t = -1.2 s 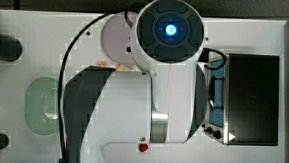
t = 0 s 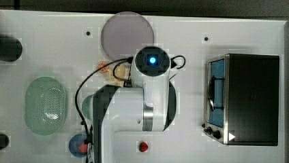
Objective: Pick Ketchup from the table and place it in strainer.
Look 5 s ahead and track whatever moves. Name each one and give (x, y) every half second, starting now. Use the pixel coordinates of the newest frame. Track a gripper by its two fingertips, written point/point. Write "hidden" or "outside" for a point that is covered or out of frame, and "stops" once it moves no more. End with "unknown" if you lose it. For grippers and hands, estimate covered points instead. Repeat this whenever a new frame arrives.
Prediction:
red ketchup bottle: hidden hidden (139, 93) (142, 93) (143, 90) hidden hidden (85, 87) (54, 97) (51, 102) (52, 105)
gripper: (157, 95)/(133, 92) (154, 91)/(133, 93) (150, 92)/(131, 94) (149, 102)/(132, 104) (148, 97)/(135, 98) (151, 96)/(135, 98) (136, 86)/(117, 88) (89, 100)/(71, 103) (51, 108)/(33, 109) (51, 113)/(29, 111) (53, 106)/(29, 102)

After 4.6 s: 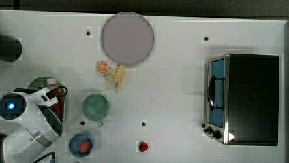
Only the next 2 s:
gripper: (54, 114)/(32, 111) (53, 97)/(29, 93) (87, 76)/(61, 64) (160, 86)/(139, 62) (178, 94)/(158, 67)

